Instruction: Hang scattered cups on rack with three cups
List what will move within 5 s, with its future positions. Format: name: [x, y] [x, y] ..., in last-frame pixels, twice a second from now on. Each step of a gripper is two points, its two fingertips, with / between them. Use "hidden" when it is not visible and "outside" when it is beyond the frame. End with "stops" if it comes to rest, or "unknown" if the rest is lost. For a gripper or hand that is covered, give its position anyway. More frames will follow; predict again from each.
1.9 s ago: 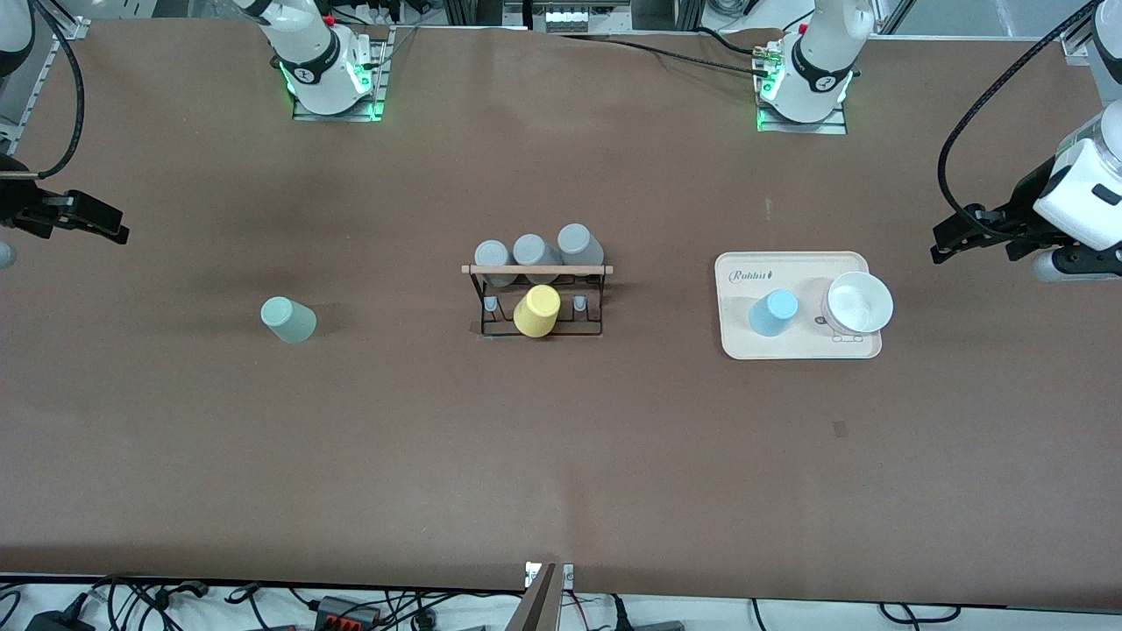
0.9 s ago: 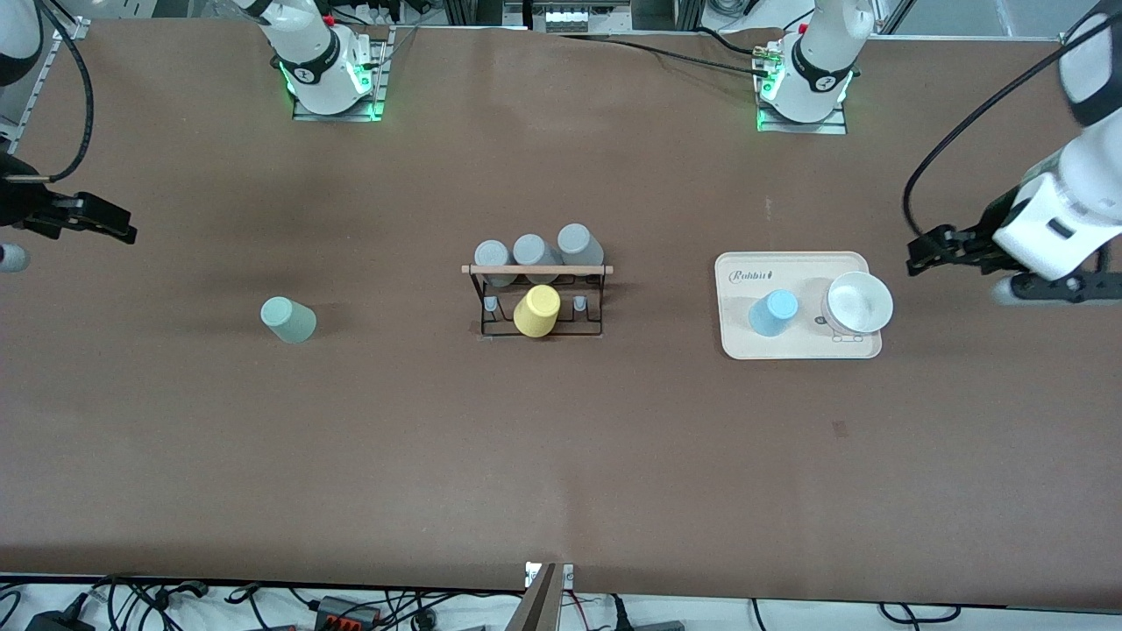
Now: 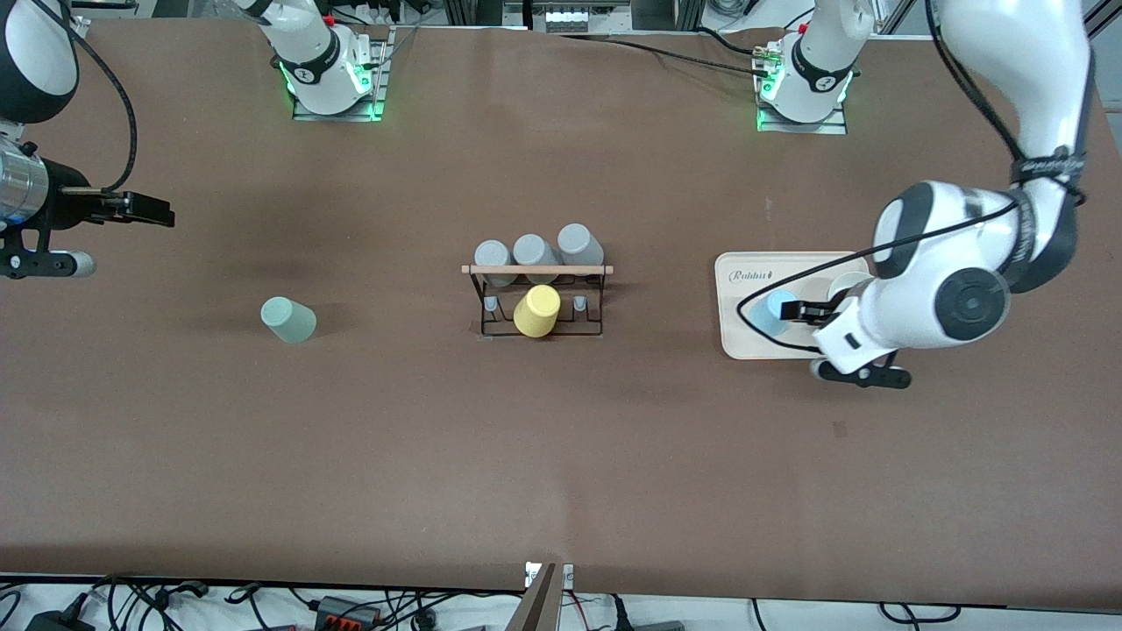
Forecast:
light blue cup: [773, 312] [773, 312] [773, 312] [773, 312] [770, 313] [777, 326] [762, 333] [687, 321] [627, 311] [605, 308] [583, 305]
robot's left gripper: [788, 315]/[842, 321] [761, 323]/[808, 329] [760, 311]/[807, 317] [762, 307]/[807, 312] [756, 303]/[797, 308] [761, 306]/[793, 310] [763, 326]/[801, 333] [682, 311]/[720, 323] [599, 276]/[637, 284] [582, 286]/[620, 291] [567, 279]/[604, 285]
robot's right gripper: [105, 218]/[170, 220] [112, 216]/[176, 217] [126, 210]/[190, 209] [135, 207]/[198, 206] [133, 210]/[196, 210] [132, 212]/[195, 212] [133, 212]/[196, 212] [134, 212]/[196, 212] [135, 212]/[198, 212] [129, 216]/[191, 216] [127, 217]/[189, 218]

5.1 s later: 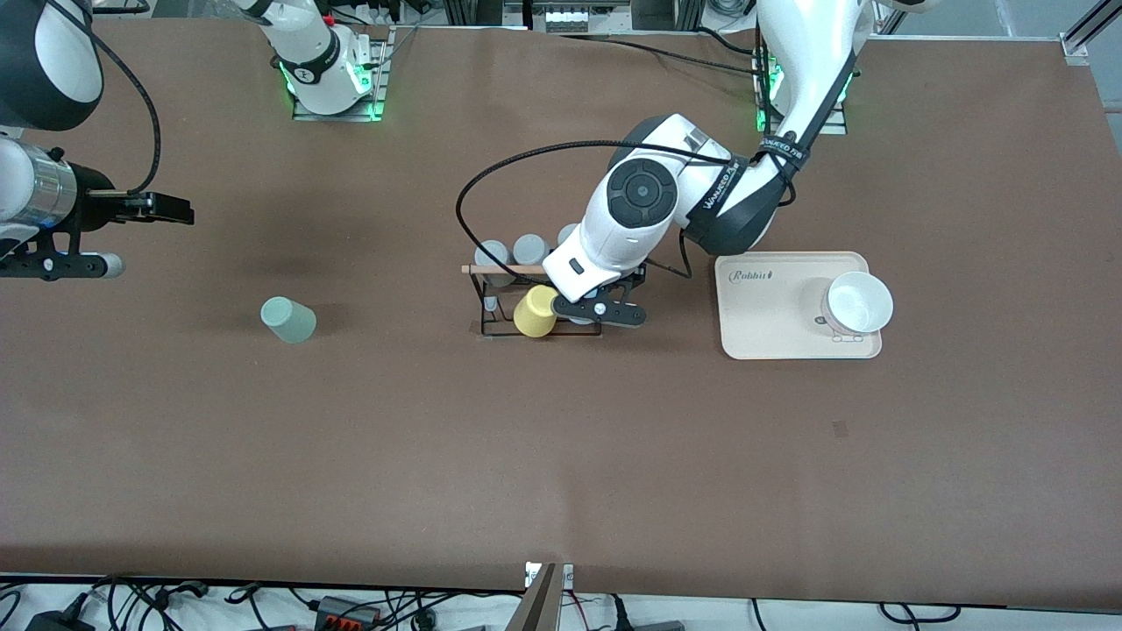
robot's left gripper: [567, 280]/[604, 286] [564, 279]/[601, 285] [566, 283]/[602, 288] [567, 285]/[602, 290] [567, 287]/[602, 291] [558, 286]/[608, 293] [564, 283]/[617, 290] [686, 332]/[744, 326] [774, 350]/[838, 340] [876, 349]/[946, 346] [970, 333]/[1041, 330]
robot's right gripper: [127, 217]/[189, 217] [127, 217]/[189, 218] [128, 218]/[190, 219] [135, 238]/[196, 238] [172, 273]/[227, 273] [181, 275]/[236, 275] [184, 279]/[239, 279] [224, 309]/[274, 306] [239, 316]/[287, 309] [248, 317]/[294, 310] [254, 319]/[300, 311]

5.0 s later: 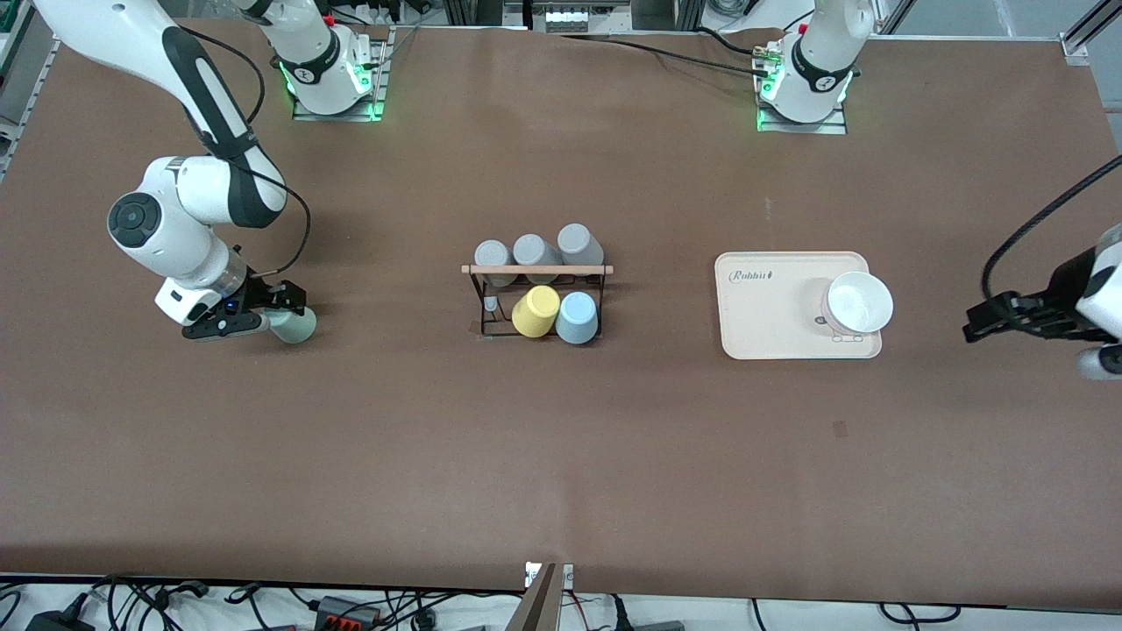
mint green cup: [287, 319] [287, 319] [292, 315] [296, 311] [335, 305] [422, 298] [474, 298] [487, 300] [489, 301] stops
robot's left gripper: [970, 333]/[1041, 330] [962, 289]/[1032, 285] [945, 280]/[1012, 276] [949, 269]/[1018, 266] [949, 268]/[1017, 265] [950, 270]/[1019, 267] [958, 286]/[1026, 281] [959, 289]/[1027, 284] [945, 274]/[1014, 270] [930, 276]/[998, 275] [930, 270]/[999, 269]
robot's right gripper: [254, 319]/[300, 311] [263, 319]/[298, 313] [261, 320]/[293, 315] [240, 306]/[277, 300] [312, 291]/[352, 292] [410, 278]/[450, 282] [450, 281]/[488, 286] [466, 284]/[503, 287] [470, 285]/[506, 288] stops

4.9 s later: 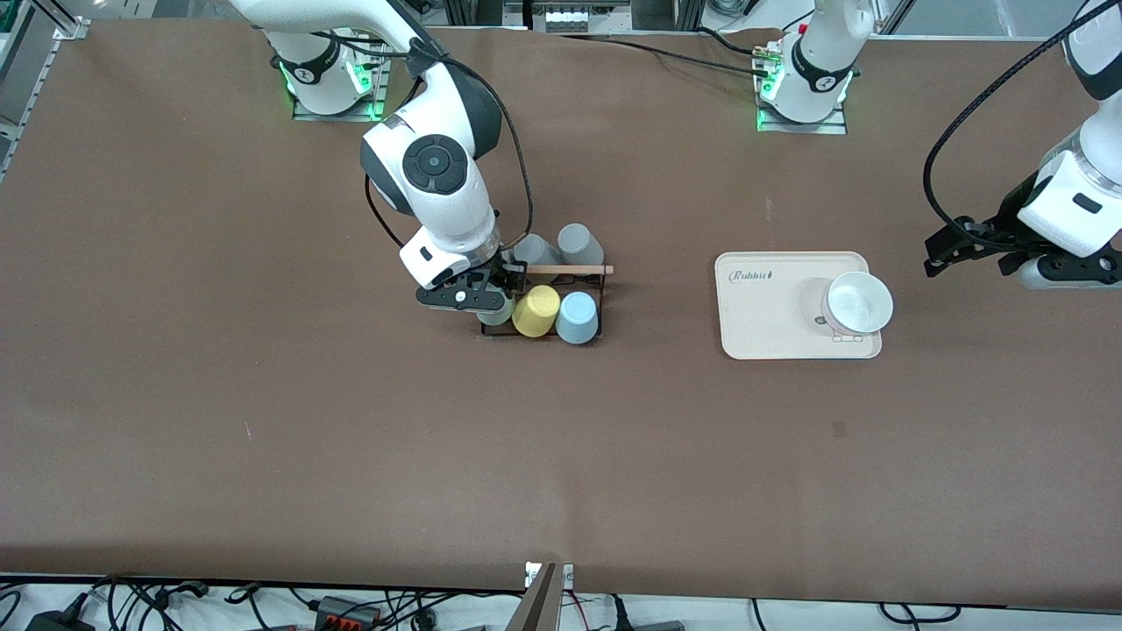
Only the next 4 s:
robot's right gripper: [473, 290]/[508, 293] [473, 294]/[508, 297] [470, 294]/[510, 297] [457, 292]/[509, 296] [329, 267]/[389, 274] [113, 234]/[175, 251] [45, 213]/[110, 230] [46, 222]/[113, 235] [46, 226]/[113, 238]

